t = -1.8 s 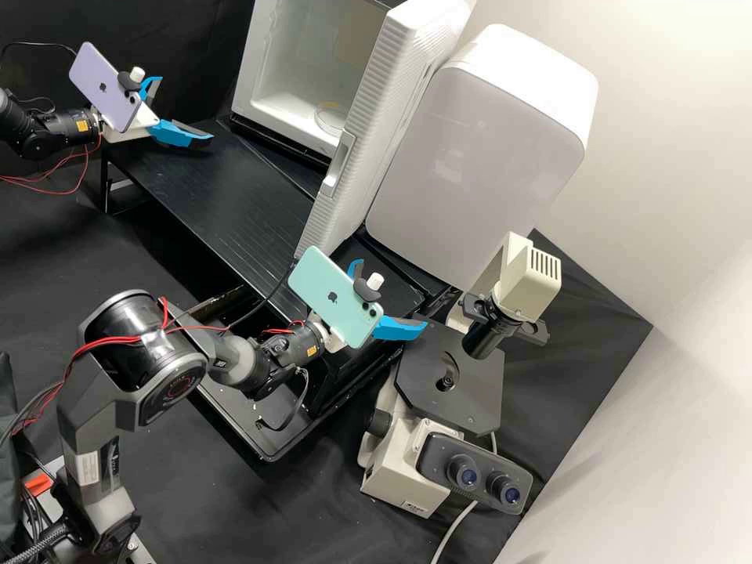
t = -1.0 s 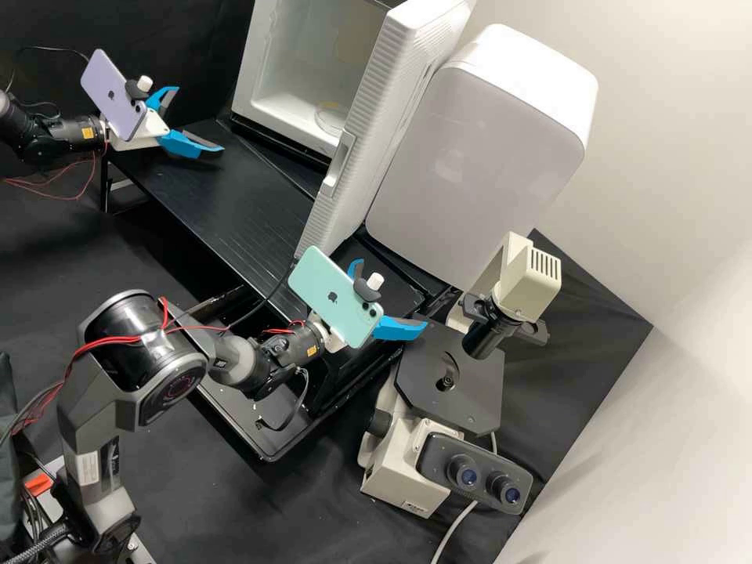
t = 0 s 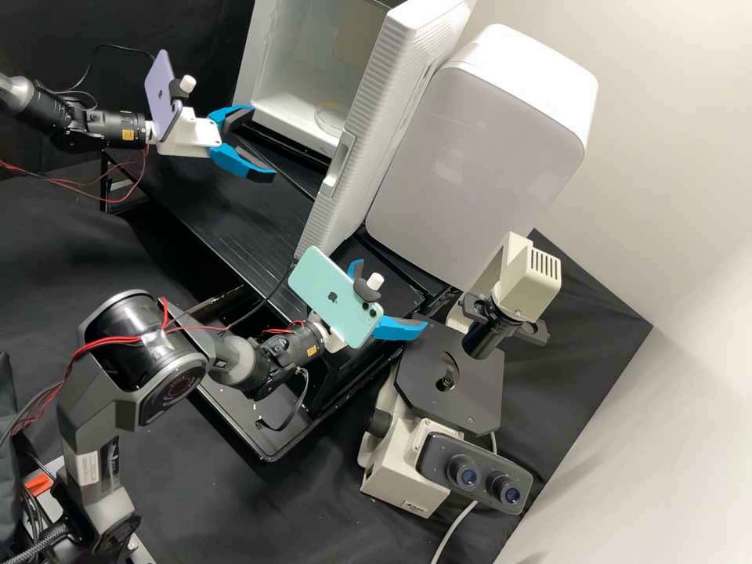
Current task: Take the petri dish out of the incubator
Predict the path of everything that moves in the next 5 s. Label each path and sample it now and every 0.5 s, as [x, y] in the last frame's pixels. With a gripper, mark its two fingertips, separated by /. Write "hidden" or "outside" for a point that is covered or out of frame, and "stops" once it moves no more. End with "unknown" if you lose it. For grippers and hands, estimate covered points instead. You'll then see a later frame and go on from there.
robot's left gripper: [266, 175]/[244, 118] [297, 174]/[273, 117] [318, 146]/[283, 97] [333, 142]/[294, 96] [337, 143]/[294, 100] [338, 145]/[293, 98] [338, 142]/[291, 96] [339, 141]/[292, 94] [340, 143]/[294, 96] [339, 145]/[294, 103] [344, 130]/[298, 90]

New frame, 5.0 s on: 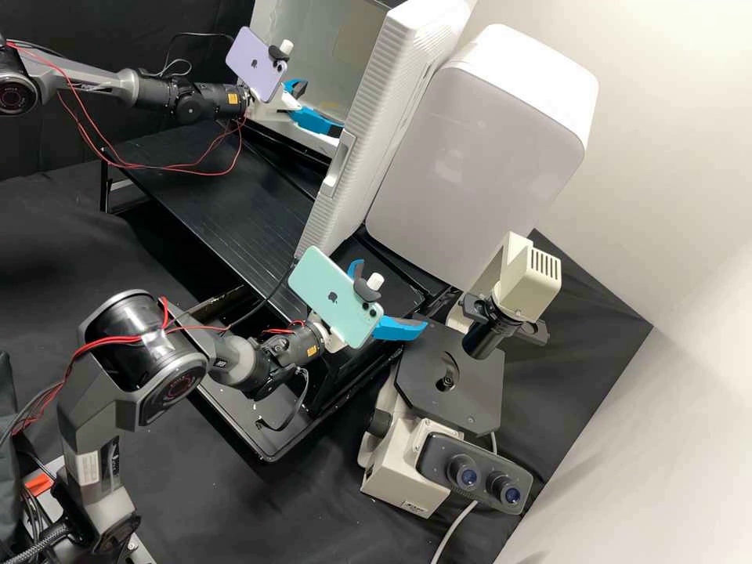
robot's left gripper: [344, 130]/[298, 90] [343, 128]/[292, 88] [338, 137]/[287, 94] [341, 136]/[290, 94] [349, 140]/[301, 97] [339, 126]/[318, 107] [340, 126]/[318, 107] [339, 125]/[316, 105] [340, 124]/[317, 105] [343, 125]/[321, 106] [346, 126]/[325, 106]

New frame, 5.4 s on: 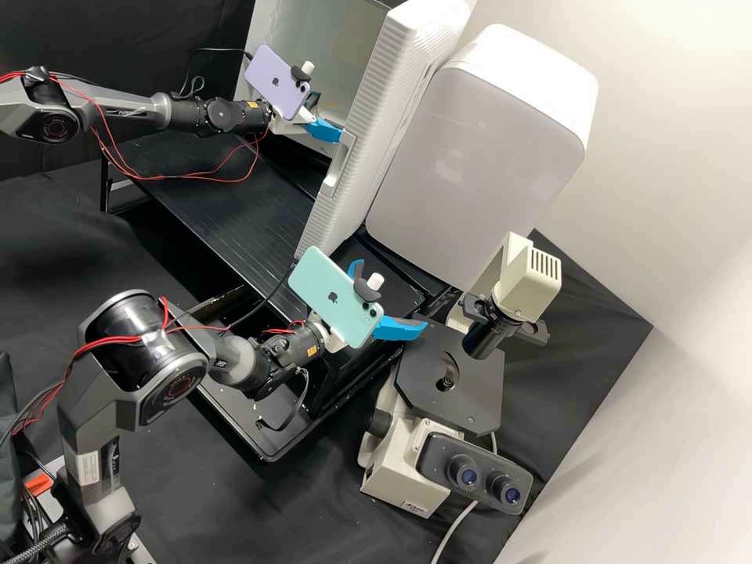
clear petri dish: [335, 119] [333, 122] [332, 123] [329, 123] [325, 123] stops
robot's left gripper: [345, 127]/[323, 109] [343, 127]/[321, 109] [343, 128]/[321, 110] [343, 130]/[321, 112] [338, 136]/[319, 118] [332, 137]/[314, 118] [331, 136]/[312, 118] [331, 134]/[312, 115] [332, 120]/[311, 103] [339, 139]/[292, 99] [339, 138]/[291, 98]

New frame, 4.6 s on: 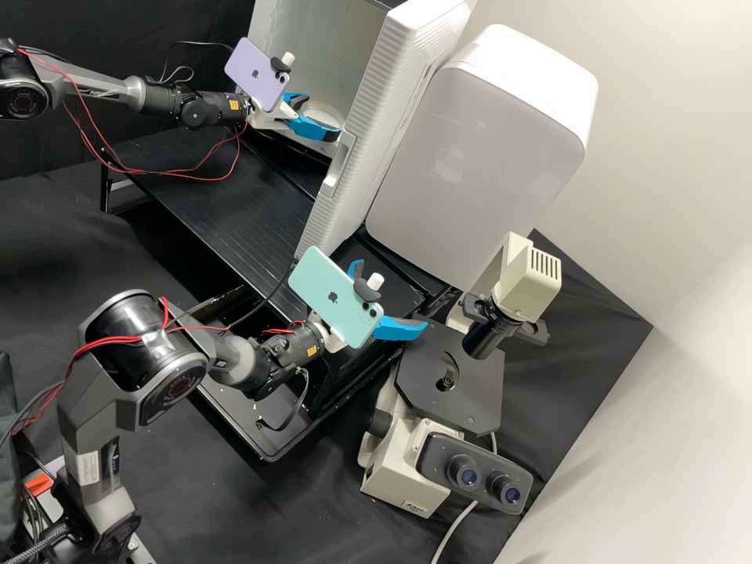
robot's left gripper: [339, 139]/[293, 99] [339, 138]/[292, 98] [340, 139]/[292, 97] [341, 140]/[292, 98] [341, 140]/[291, 97] [332, 127]/[311, 108] stops

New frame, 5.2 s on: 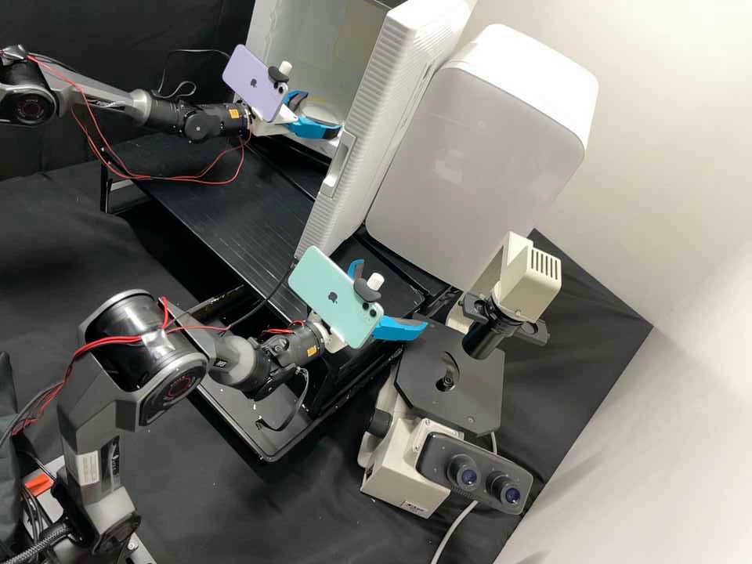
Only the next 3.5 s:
clear petri dish: [318, 116] [302, 135] [285, 154] [259, 162] [233, 174] [226, 181] [230, 188] [237, 194]
robot's left gripper: [332, 127]/[310, 109] [324, 142]/[306, 121] [306, 154]/[289, 133] [269, 181]/[258, 158] [239, 184]/[229, 162] [228, 194]/[220, 171] [230, 202]/[224, 179] [238, 212]/[230, 178]

